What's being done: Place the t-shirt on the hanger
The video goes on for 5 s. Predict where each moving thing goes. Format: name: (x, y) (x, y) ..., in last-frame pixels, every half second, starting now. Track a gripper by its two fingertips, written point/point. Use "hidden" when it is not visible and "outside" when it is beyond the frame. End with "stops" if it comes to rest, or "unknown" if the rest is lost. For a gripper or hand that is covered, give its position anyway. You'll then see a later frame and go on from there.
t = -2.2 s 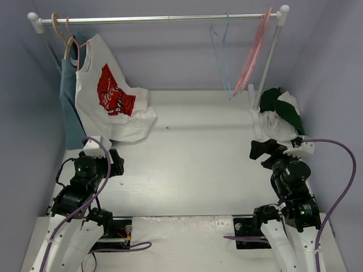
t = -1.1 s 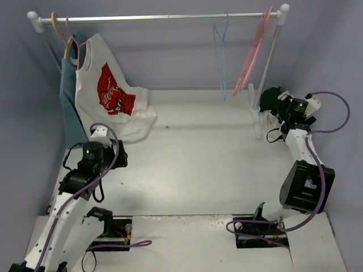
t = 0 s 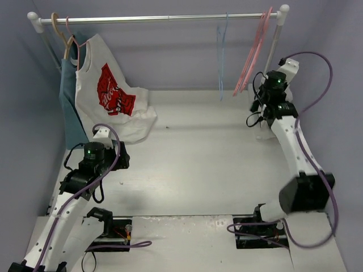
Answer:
green and white t-shirt: (272, 110) (241, 123) (197, 130) (161, 158) (155, 166) (154, 165) (154, 164) (160, 162) stops
robot's left gripper: (111, 157)/(127, 156) (111, 157)/(127, 156) (111, 157)/(126, 156) (120, 159)/(132, 159) (112, 163)/(125, 161) (110, 163)/(123, 160) (116, 164)/(129, 162) (141, 165)/(151, 167) (146, 160)/(156, 160) (149, 163)/(154, 162) (149, 150)/(149, 150)
robot's right gripper: (270, 88)/(271, 89) (260, 98)/(261, 98) (198, 115)/(200, 113) (208, 140)/(217, 137) (170, 178)/(177, 168) (167, 184)/(167, 184) (185, 143)/(185, 143) (189, 151)/(189, 151) (188, 151)/(188, 151) (188, 151)/(188, 151) (186, 152)/(193, 150)

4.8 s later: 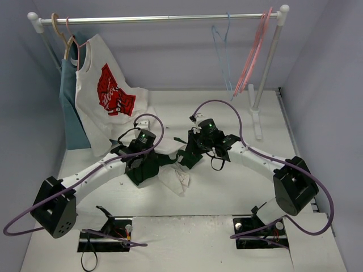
green and white t-shirt: (161, 162) (160, 160) (161, 160) (162, 159) (164, 141) (180, 136) (173, 166) (172, 163) stops
robot's left gripper: (151, 153)/(151, 153) (148, 146)/(148, 146) (146, 145)/(146, 145) (146, 140)/(146, 140) (138, 112)/(138, 112) (128, 96)/(128, 96) (142, 152)/(142, 152) (135, 128)/(146, 127) (123, 139)/(136, 138) stops
robot's right gripper: (188, 151)/(189, 150) (188, 155)/(199, 150) (193, 166)/(204, 161) (191, 162)/(194, 160) (192, 114)/(193, 113) (207, 95)/(208, 95) (199, 147)/(199, 146) (190, 129)/(198, 126) (197, 92)/(212, 88) (219, 60)/(234, 59) (219, 72)/(228, 72)

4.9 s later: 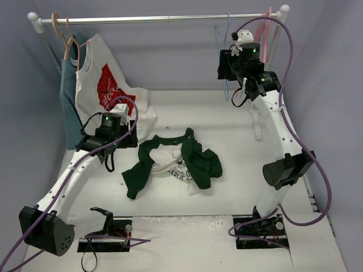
blue wire hanger: (223, 56) (221, 56) (222, 56) (223, 56) (217, 49) (207, 90) (213, 115) (215, 117) (215, 118) (215, 119) (214, 121)
robot's left gripper: (123, 140)/(136, 140) (123, 140)/(136, 140) (124, 141)/(137, 141) (124, 142)/(137, 142) (124, 142)/(137, 142) (129, 143)/(142, 142) (154, 148)/(165, 146) (160, 175)/(160, 175) (151, 157)/(161, 156) (151, 139)/(161, 138) (153, 141)/(153, 141)
robot's right gripper: (219, 70)/(230, 69) (221, 80)/(225, 80) (223, 79)/(225, 79) (226, 77)/(226, 77) (221, 73)/(221, 73) (216, 111)/(217, 111) (223, 141)/(223, 140) (225, 141)/(225, 141) (226, 142)/(226, 142) (226, 143)/(226, 143) (225, 145)/(225, 145)

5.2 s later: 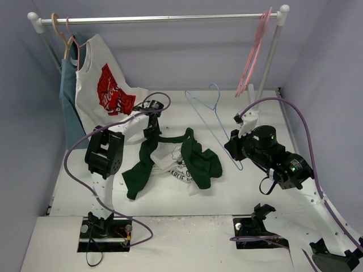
blue wire hanger: (214, 121) (214, 121) (214, 122) (214, 122) (214, 124) (211, 125) (198, 130) (185, 143) (178, 152) (173, 156) (169, 155)
robot's left gripper: (154, 139)/(154, 139) (153, 130)/(153, 130) (136, 157)/(148, 155) (139, 160)/(150, 154) (148, 160)/(149, 160) (142, 151)/(142, 151) (146, 111)/(146, 111) (134, 135)/(134, 135) (129, 136)/(129, 136) (130, 136)/(130, 136) (136, 136)/(136, 136)
robot's right gripper: (225, 145)/(225, 145) (227, 145)/(228, 145) (225, 145)/(226, 145) (225, 146)/(226, 146) (226, 148)/(226, 148) (225, 149)/(225, 148) (215, 153)/(215, 153) (201, 166)/(201, 165) (199, 169)/(199, 169) (193, 173)/(193, 173) (188, 173)/(188, 173)

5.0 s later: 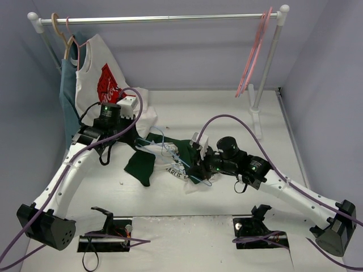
green and white t-shirt: (171, 160) (164, 151) (163, 147) (167, 149) (168, 150) (169, 150) (167, 150) (165, 150) (164, 151) (162, 152) (160, 153)
blue wire hanger: (169, 155) (170, 137) (173, 127) (175, 128) (178, 126) (178, 125) (177, 127) (174, 130) (171, 132) (169, 134) (167, 135)
robot's left gripper: (137, 135)/(137, 135) (143, 118)/(143, 118) (167, 108)/(167, 108) (169, 116)/(169, 116) (172, 120)/(172, 120) (170, 115)/(178, 119) (142, 111)/(154, 119) (141, 107)/(150, 116) (150, 118)/(154, 125) (154, 124)/(155, 127) (158, 126)/(159, 129)
robot's right gripper: (186, 172)/(187, 172) (188, 153)/(188, 152) (191, 143)/(191, 143) (193, 144)/(193, 144) (194, 141)/(194, 141) (193, 141)/(193, 141) (193, 142)/(193, 142) (192, 144)/(192, 144) (191, 145)/(191, 144) (190, 145)/(190, 144) (188, 142)/(188, 142)

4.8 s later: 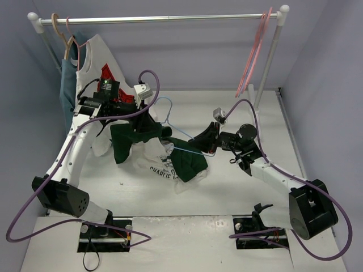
green and white t-shirt: (161, 152) (159, 158) (159, 166) (158, 169) (158, 169) (158, 169) (158, 169) (157, 168) (157, 165) (157, 164) (156, 160)
blue wire hanger: (167, 134) (165, 139) (159, 148) (159, 159) (159, 162) (159, 162) (158, 160) (155, 155) (151, 148) (147, 144) (148, 139)
robot's left gripper: (156, 125)/(158, 129) (158, 133)/(158, 134) (150, 151)/(150, 152) (149, 161)/(150, 162) (150, 164)/(150, 165) (150, 164)/(150, 165) (150, 164)/(150, 165) (144, 157)/(144, 158) (140, 150)/(140, 151) (137, 146)/(138, 147) (137, 143)/(138, 144)
robot's right gripper: (188, 143)/(189, 143) (187, 141)/(188, 139) (191, 135)/(197, 127) (190, 124)/(196, 119) (167, 143)/(171, 138) (158, 149)/(161, 145) (153, 149)/(154, 148) (173, 143)/(173, 143) (183, 136)/(184, 136) (187, 136)/(187, 136) (193, 123)/(193, 123)

